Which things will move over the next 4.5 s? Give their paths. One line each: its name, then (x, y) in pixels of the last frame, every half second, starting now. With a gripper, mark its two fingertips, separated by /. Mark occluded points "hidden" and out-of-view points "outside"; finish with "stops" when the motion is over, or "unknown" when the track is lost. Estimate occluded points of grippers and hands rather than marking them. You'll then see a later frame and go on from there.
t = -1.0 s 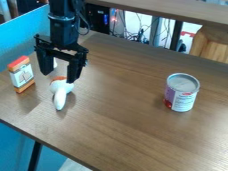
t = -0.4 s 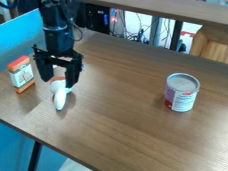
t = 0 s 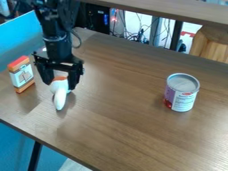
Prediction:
plush mushroom with orange cap: (61, 91) (61, 91) (61, 91) (71, 94) (111, 102) (165, 132) (182, 156) (184, 163) stops
black robot gripper: (49, 84)/(72, 89) (51, 97)/(74, 100) (52, 101)/(69, 102) (60, 103)/(70, 107) (99, 112)/(109, 118) (149, 141)/(159, 150) (165, 160)/(174, 167) (155, 152)/(172, 170) (98, 107)/(119, 129) (45, 67)/(68, 87)

